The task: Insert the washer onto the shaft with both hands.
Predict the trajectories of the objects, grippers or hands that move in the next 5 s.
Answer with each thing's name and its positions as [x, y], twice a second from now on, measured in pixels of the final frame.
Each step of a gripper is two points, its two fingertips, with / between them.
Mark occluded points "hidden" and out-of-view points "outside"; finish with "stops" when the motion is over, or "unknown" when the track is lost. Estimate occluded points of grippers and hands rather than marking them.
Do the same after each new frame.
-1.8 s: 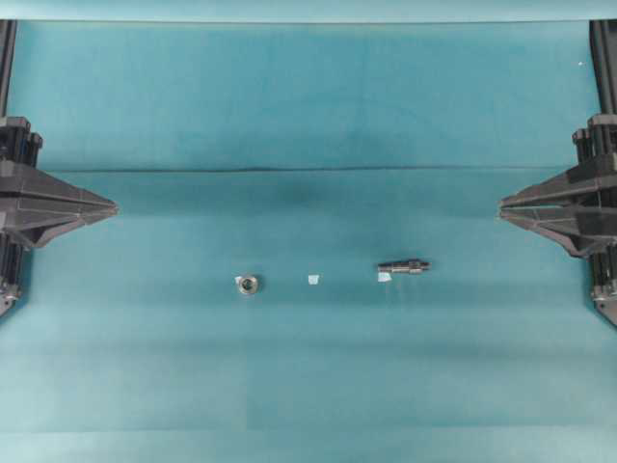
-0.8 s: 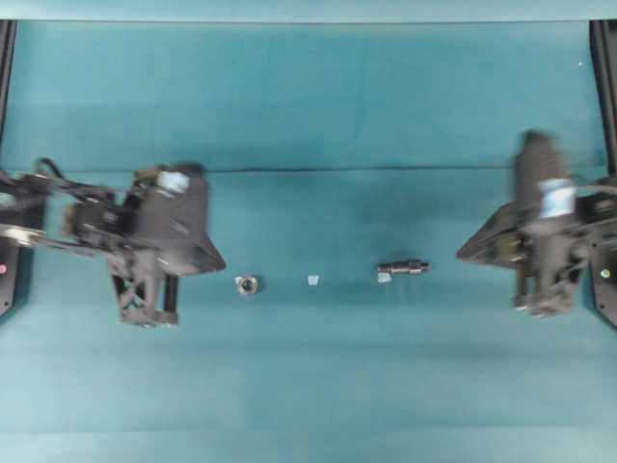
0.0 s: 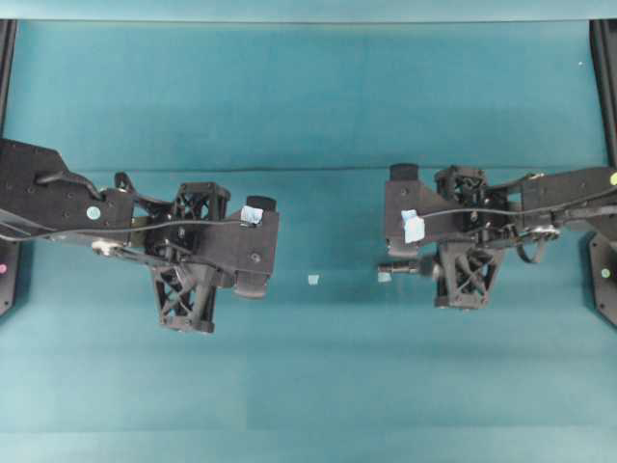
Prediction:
robot's left gripper: [247, 274]/[247, 275] [244, 247]/[242, 301] [252, 265]/[249, 317] [257, 258]/[256, 308] [258, 262]/[256, 312] [256, 262]/[255, 312] [257, 261]/[257, 310] [258, 260]/[259, 310] [258, 263]/[259, 305] stops
robot's right gripper: [415, 261]/[415, 245] [412, 289]/[412, 228] [411, 293]/[410, 232] [414, 294]/[413, 234] [413, 295]/[412, 235] stops

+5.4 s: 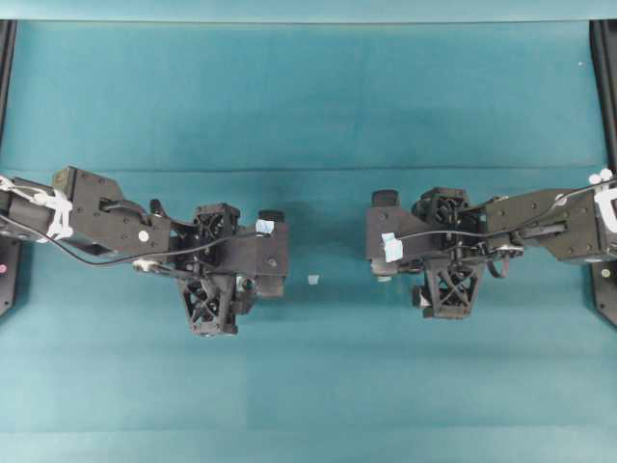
robot's left gripper: [254, 265]/[253, 304] [253, 264]/[251, 304] [253, 265]/[251, 304] [253, 274]/[252, 296] [253, 274]/[252, 296] [253, 274]/[252, 296] [253, 274]/[252, 296] [253, 274]/[252, 296] [253, 274]/[252, 296] [253, 274]/[252, 296] [261, 268]/[261, 290]
robot's right gripper: [411, 295]/[410, 239] [411, 295]/[410, 239] [411, 294]/[410, 240] [409, 274]/[409, 262] [409, 273]/[408, 261] [408, 271]/[408, 259] [408, 266]/[408, 259] [410, 267]/[410, 261] [412, 268]/[412, 262] [417, 261]/[417, 255] [410, 262]/[411, 256]

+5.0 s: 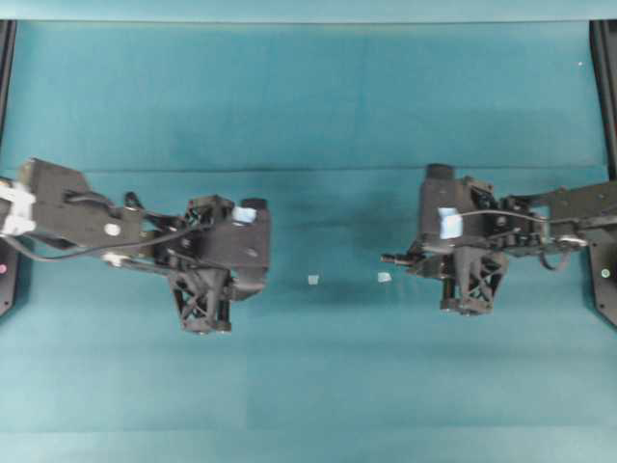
silver metal washer: hidden [268, 271] [280, 277] [302, 282] [324, 287] [331, 290] [337, 293] [344, 294] stops
dark metal shaft: [406, 259] [407, 261] [399, 279] [382, 289] [364, 295] [355, 294] [353, 294] [351, 294] stops
robot's left gripper: [261, 268]/[260, 291] [274, 256]/[273, 281] [285, 261]/[284, 287] [308, 267]/[307, 293] [330, 274]/[329, 299] [334, 276]/[333, 301] [342, 279]/[341, 305] [345, 280]/[344, 305] [351, 281]/[350, 306] [352, 280]/[351, 306] [355, 274]/[355, 306]
robot's right gripper: [410, 263]/[411, 257] [412, 266]/[413, 259] [405, 286]/[404, 280] [385, 296]/[385, 289] [370, 299]/[369, 292] [362, 298]/[361, 292] [359, 298]/[358, 292] [357, 298]/[356, 291] stops

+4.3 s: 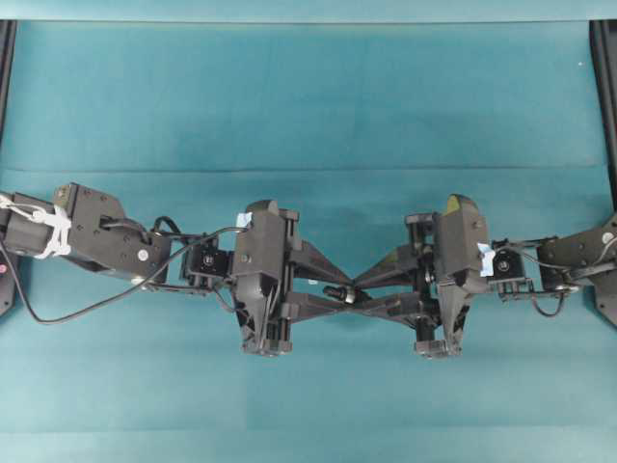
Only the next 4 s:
robot's left gripper: [351, 282]/[351, 307] [354, 279]/[354, 305] [356, 253]/[356, 316] [352, 246]/[352, 309] [272, 237]/[268, 302] [225, 235]/[219, 301] stops

